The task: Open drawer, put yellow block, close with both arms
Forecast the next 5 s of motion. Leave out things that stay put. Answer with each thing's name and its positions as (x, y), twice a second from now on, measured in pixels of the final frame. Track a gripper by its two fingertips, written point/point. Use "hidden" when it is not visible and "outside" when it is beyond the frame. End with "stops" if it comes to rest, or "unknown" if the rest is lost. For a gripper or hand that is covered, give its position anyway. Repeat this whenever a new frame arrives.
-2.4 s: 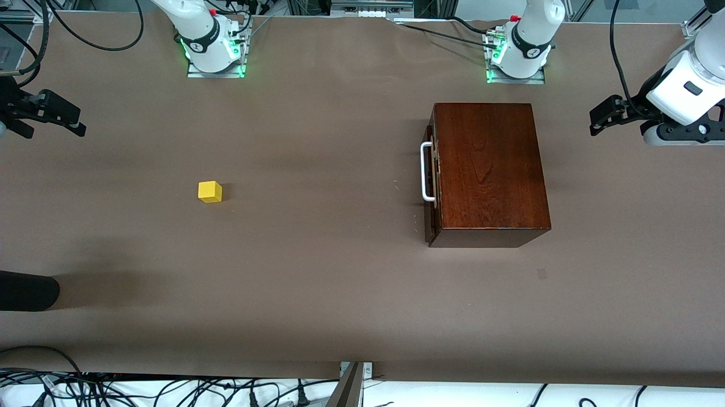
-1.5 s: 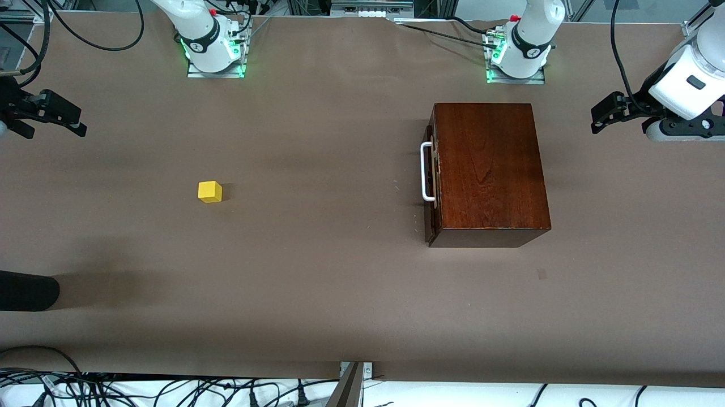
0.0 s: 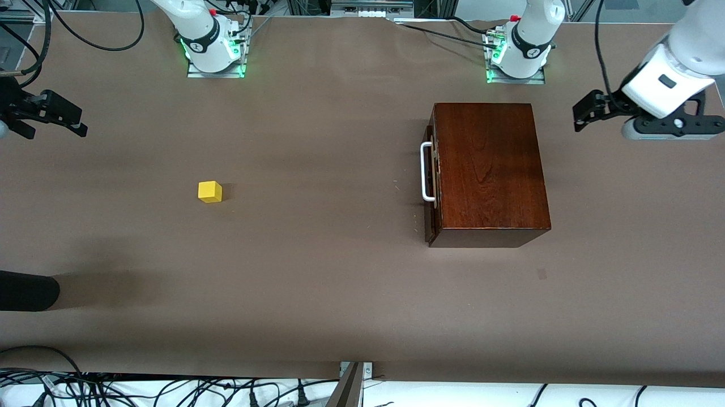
robot's left gripper: (577, 127)/(624, 127) (514, 134)/(558, 132) (427, 156)/(464, 154) (394, 157)/(428, 156) (391, 158)/(424, 157) (391, 164)/(423, 162) (396, 170)/(428, 167) (392, 171)/(424, 168) (392, 172)/(423, 169) (386, 174)/(417, 170) (382, 173)/(413, 169)

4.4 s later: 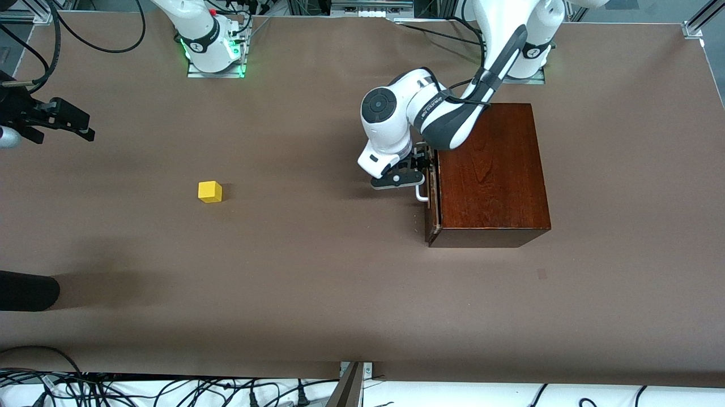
wooden drawer with white handle: (472, 173) (467, 173) (460, 173) (451, 173) (440, 173) (426, 173) stops
robot's left gripper: (387, 174)/(417, 170) (384, 174)/(415, 170) (375, 173)/(405, 169) (365, 173)/(395, 169) (356, 169)/(387, 165) (342, 159)/(372, 156) (338, 150)/(369, 147) (345, 142)/(378, 138) (383, 144)/(421, 135) (477, 131)/(521, 128) (561, 119)/(608, 119)
robot's right gripper: (44, 139)/(91, 137) (46, 140)/(93, 138) (47, 140)/(93, 138) (47, 140)/(93, 138) (47, 140)/(93, 138) (47, 141)/(94, 138) (48, 141)/(94, 139) (52, 145)/(97, 142) (78, 154)/(120, 152) (115, 164)/(152, 161) (155, 170)/(188, 167)

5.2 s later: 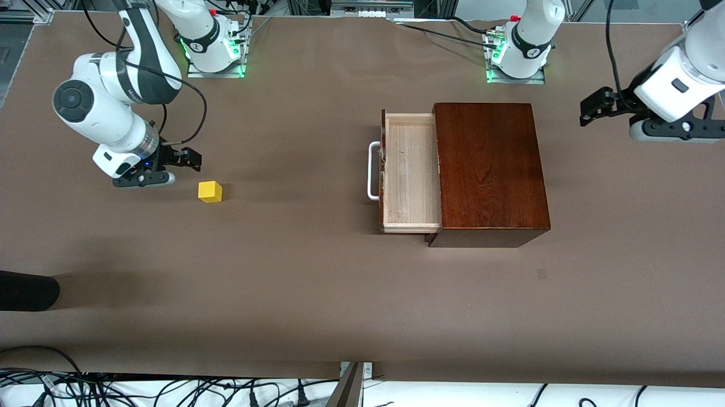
yellow block: (210, 192) (210, 192) (210, 192) (211, 192) (211, 193) (205, 173) (207, 139) (264, 108) (330, 112) (380, 127) (396, 149)
robot's left gripper: (582, 121)/(628, 123) (583, 121)/(628, 123) (583, 121)/(629, 123) (589, 130)/(635, 132) (589, 138)/(635, 139) stops
robot's right gripper: (164, 172)/(196, 169) (185, 183)/(215, 180) (195, 191)/(223, 188) (201, 194)/(222, 191) (203, 195)/(219, 193) (195, 175)/(214, 174) (193, 140)/(217, 140) (249, 105)/(273, 107) (323, 108)/(345, 113) (375, 117)/(396, 123) (393, 147)/(409, 158)

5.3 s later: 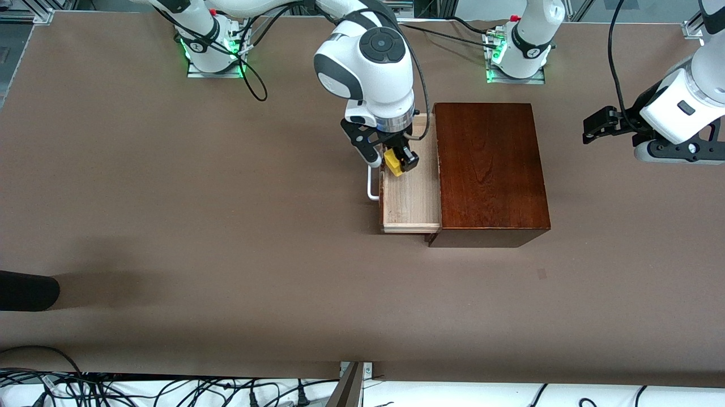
yellow block: (395, 162) (408, 165) (410, 170) stops
robot's left gripper: (586, 139)/(632, 141) (586, 139)/(632, 141) (586, 139)/(632, 141) (586, 139)/(632, 141) (585, 139)/(631, 141) (583, 138)/(629, 141) (586, 137)/(633, 140) (584, 131)/(632, 135) (581, 121)/(631, 125) (517, 109)/(563, 104) (451, 104)/(471, 96)
robot's right gripper: (393, 155)/(404, 169) (408, 159)/(414, 174) (409, 164)/(414, 179) (408, 169)/(412, 184) (406, 164)/(413, 188) (406, 163)/(413, 190) (401, 161)/(407, 190) (369, 139)/(386, 168) (276, 133)/(316, 151) (177, 140)/(225, 145) (96, 139)/(146, 137)

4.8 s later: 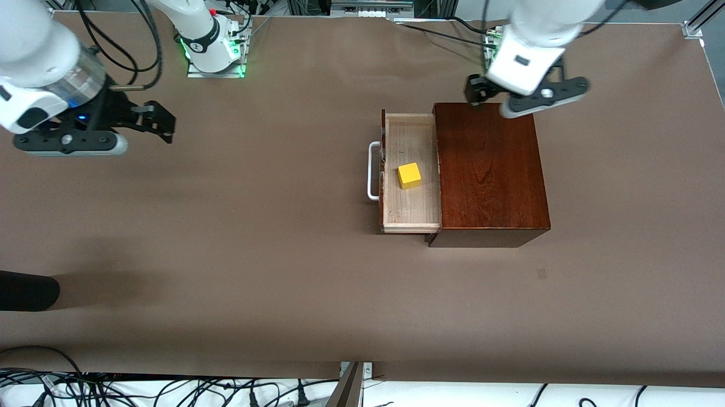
wooden drawer with white handle: (424, 173) (424, 173) (424, 173) (424, 173) (424, 173) (426, 173) (431, 173) (438, 173) (469, 173) (479, 173) (479, 173)
robot's left gripper: (477, 106)/(513, 97) (419, 107)/(422, 106) (373, 131)/(373, 131) (357, 147)/(357, 147) (355, 155)/(355, 155) (363, 168)/(363, 168) (369, 170)/(369, 170) (376, 170)/(376, 170) (407, 170)/(407, 170) (419, 173)/(419, 173) (403, 157)/(411, 150)
robot's right gripper: (119, 139)/(169, 139) (68, 143)/(117, 138) (59, 133)/(106, 127) (75, 125)/(120, 116) (78, 128)/(124, 119) (82, 127)/(127, 119) (94, 122)/(137, 114) (95, 125)/(138, 117) (89, 126)/(131, 118) (90, 128)/(132, 120) (84, 125)/(125, 121)

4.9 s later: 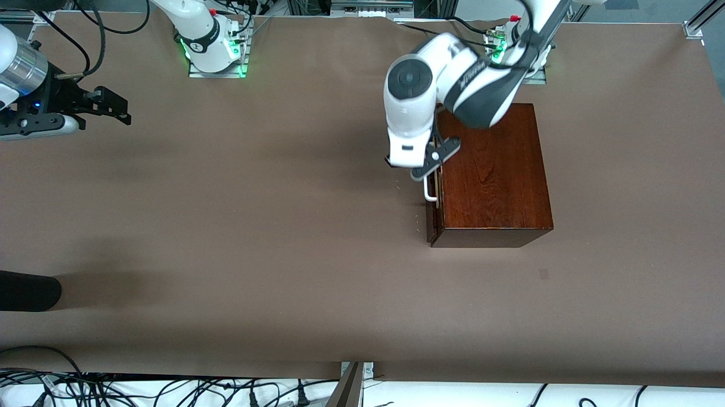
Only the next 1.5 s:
robot's left gripper: (406, 161)/(411, 156) (419, 152)/(446, 135) (495, 141)/(535, 129) (571, 133)/(618, 130)

